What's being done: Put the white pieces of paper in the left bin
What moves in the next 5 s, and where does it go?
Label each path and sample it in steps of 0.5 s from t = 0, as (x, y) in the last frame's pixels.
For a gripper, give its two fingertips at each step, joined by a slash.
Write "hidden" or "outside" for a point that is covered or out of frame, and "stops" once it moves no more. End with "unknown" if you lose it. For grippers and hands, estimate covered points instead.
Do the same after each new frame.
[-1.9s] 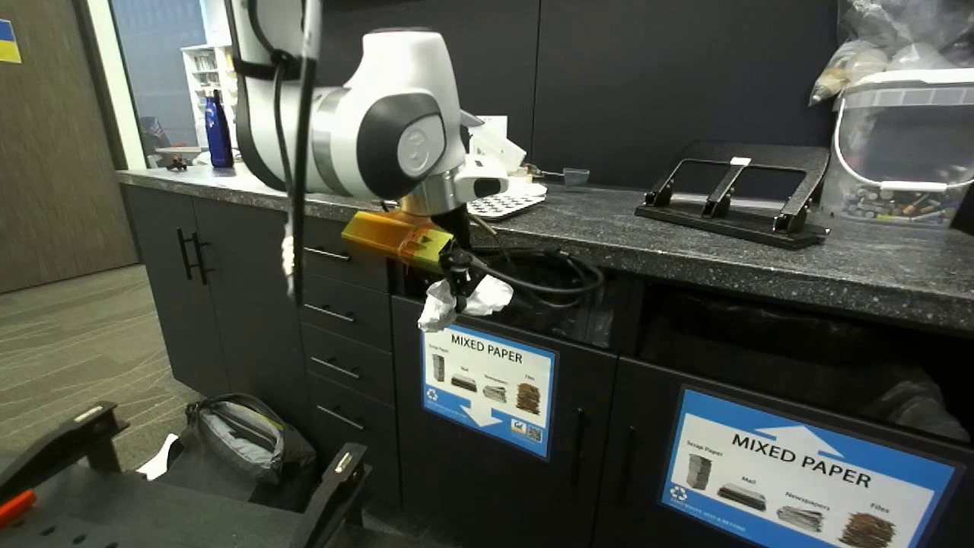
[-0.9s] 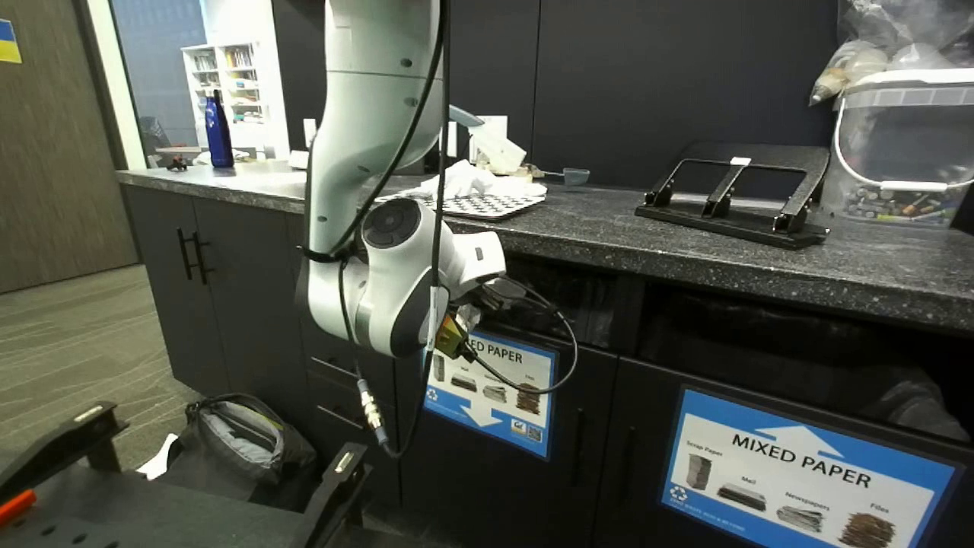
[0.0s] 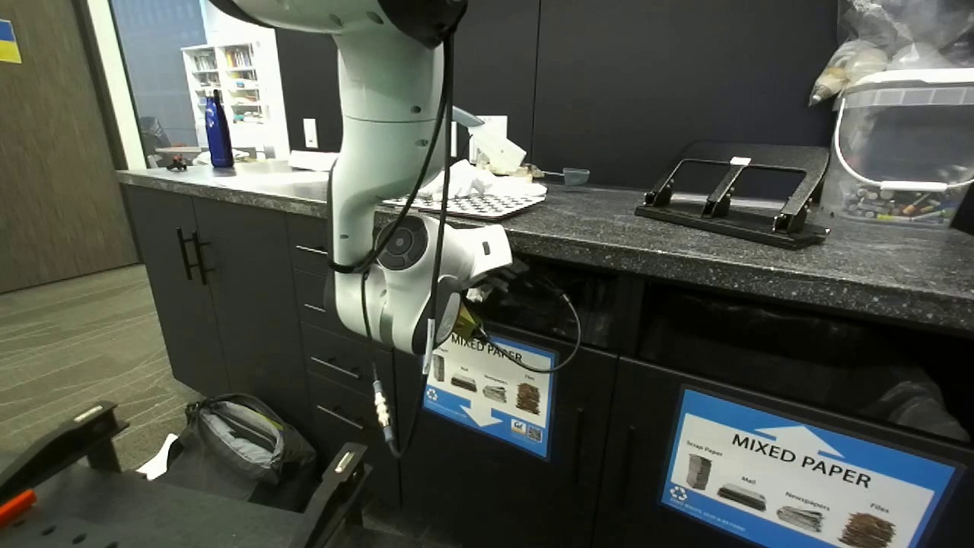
gripper: (495, 276)/(489, 273) (502, 280)/(489, 273) (509, 301)/(476, 285) (498, 301)/(458, 288) (456, 302)/(411, 291) (446, 260)/(395, 252) (490, 150)/(441, 147) (516, 151)/(477, 142) (518, 178)/(489, 163) (519, 188)/(497, 171) (523, 200)/(502, 181)

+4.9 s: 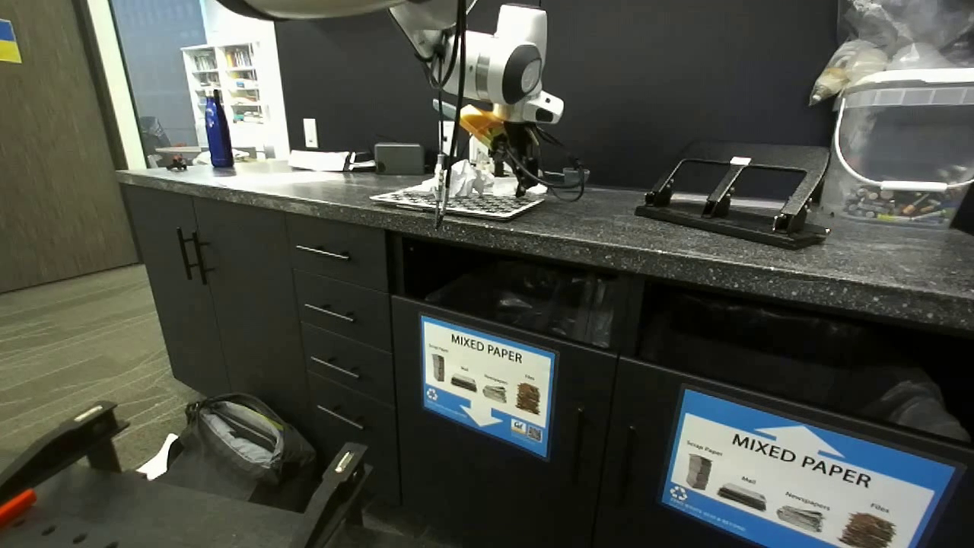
crumpled white paper: (511, 186) (512, 186) (517, 186) (524, 187) (524, 186) (518, 183) (514, 181) (516, 182) (519, 182) (527, 186) (532, 189)
gripper: (522, 198)/(501, 180) (523, 203)/(509, 192) (520, 194)/(518, 192) (523, 181)/(519, 179) (517, 163)/(513, 161) (504, 191)/(485, 185) (496, 193)/(465, 186) (503, 182)/(471, 175) (528, 180)/(496, 174) (543, 193)/(512, 185) (548, 198)/(517, 192)

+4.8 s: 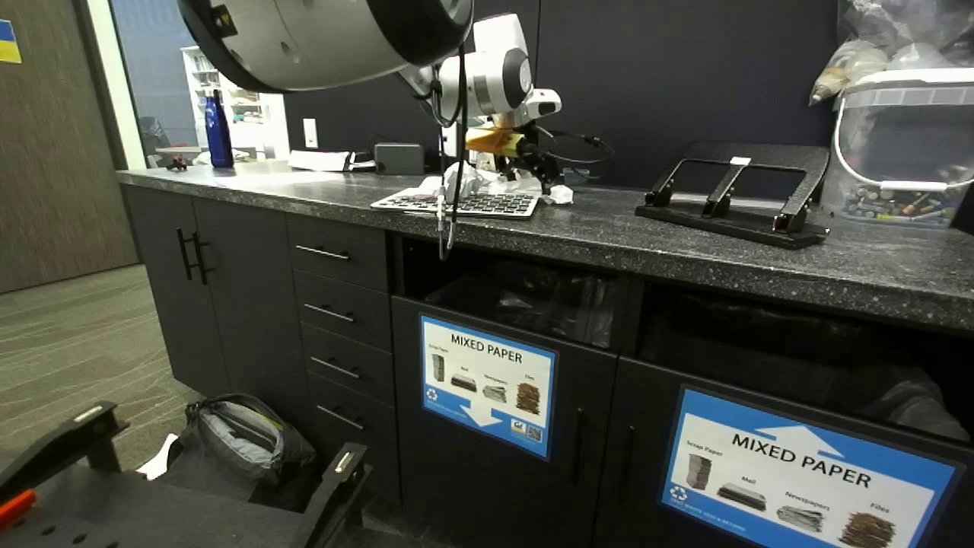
crumpled white paper: (533, 189) (530, 189) (528, 189) (555, 167) (578, 139) (563, 105) (538, 111) (562, 116) (633, 102) (635, 103) (632, 145)
gripper: (548, 195)/(517, 188) (545, 201)/(523, 198) (539, 201)/(534, 200) (573, 171)/(568, 171) (596, 145)/(591, 146) (587, 96)/(581, 98) (556, 110)/(549, 111) (581, 114)/(572, 116) (658, 94)/(649, 98) (670, 92)/(659, 94) (665, 141)/(653, 140)

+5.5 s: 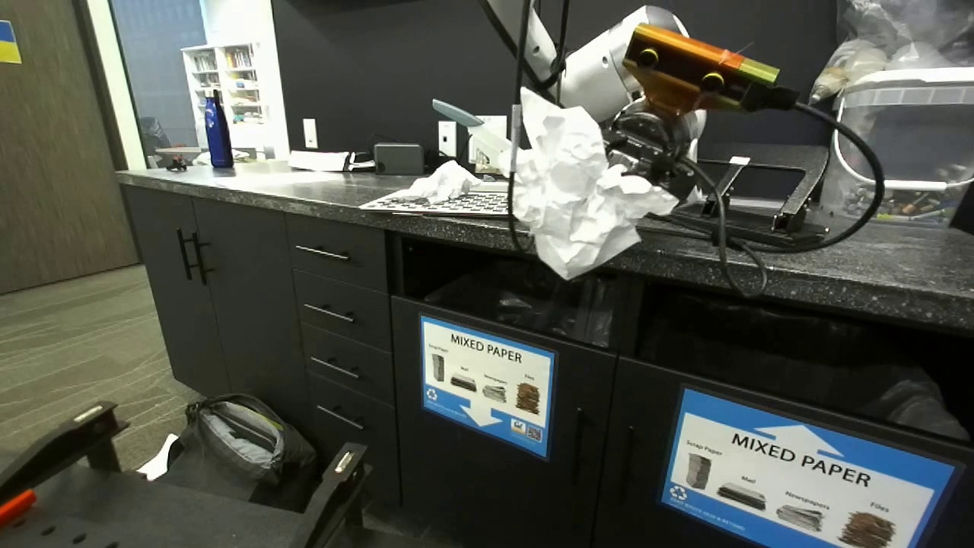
crumpled white paper: (578, 189) (454, 200) (381, 259) (316, 313) (279, 327) (362, 282) (449, 250) (478, 263) (496, 289) (512, 286) (511, 297)
gripper: (603, 191)/(590, 185) (471, 220)/(461, 211) (408, 291)/(398, 285) (341, 340)/(331, 336) (296, 356)/(287, 352) (388, 291)/(381, 289) (473, 252)/(467, 250) (496, 271)/(491, 268) (500, 300)/(495, 296) (512, 281)/(507, 279) (510, 308)/(505, 305)

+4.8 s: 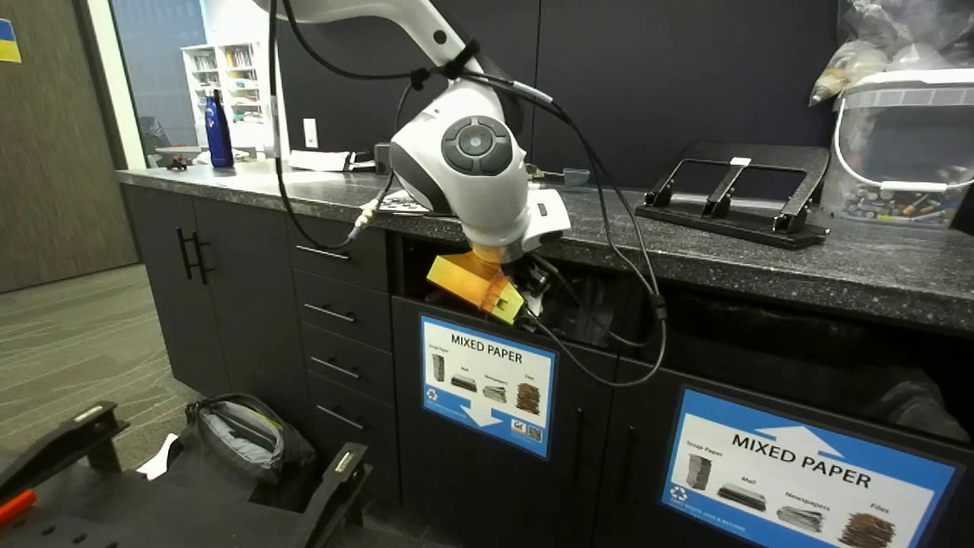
crumpled white paper: (517, 289) (502, 309) (514, 310) (524, 309) (521, 303) hidden hidden hidden hidden hidden hidden
gripper: (516, 289)/(511, 287) (504, 311)/(499, 308) (517, 300)/(512, 297) (541, 317)/(518, 305) (561, 317)/(518, 299) (576, 316)/(529, 306) (480, 383)/(428, 375) (386, 349)/(323, 358) (328, 318)/(250, 339) (389, 235)/(324, 243) (439, 165)/(389, 162)

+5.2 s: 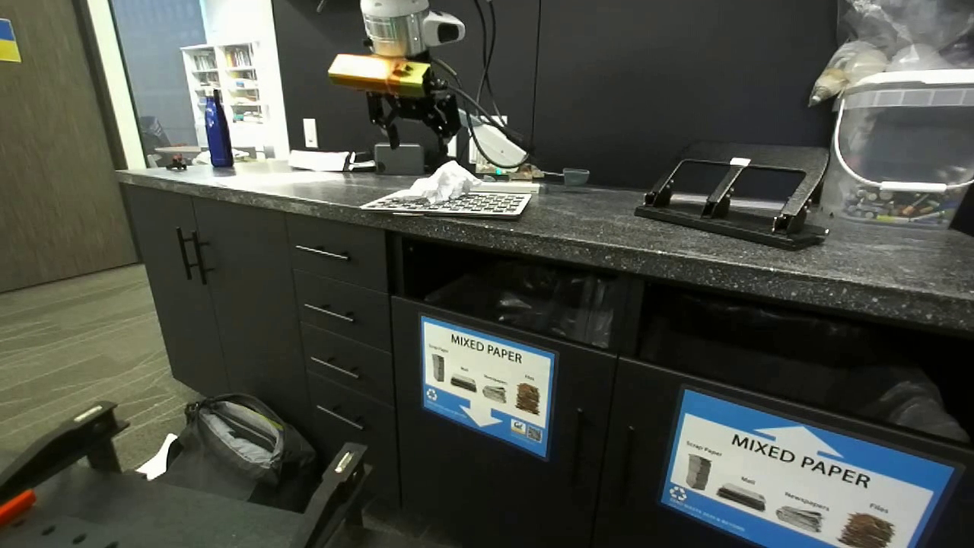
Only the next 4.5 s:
crumpled white paper: (443, 184) (443, 184) (441, 188) (436, 192) (431, 195) (409, 228) (388, 262) (437, 302) (478, 314) (513, 290)
gripper: (445, 154)/(400, 148) (459, 178)/(422, 168) (470, 195)/(440, 186) (465, 194)/(455, 192) (451, 202)/(447, 202) (438, 216)/(435, 217) (411, 275)/(406, 275) (457, 317)/(451, 317) (496, 324)/(491, 323) (527, 266)/(523, 265)

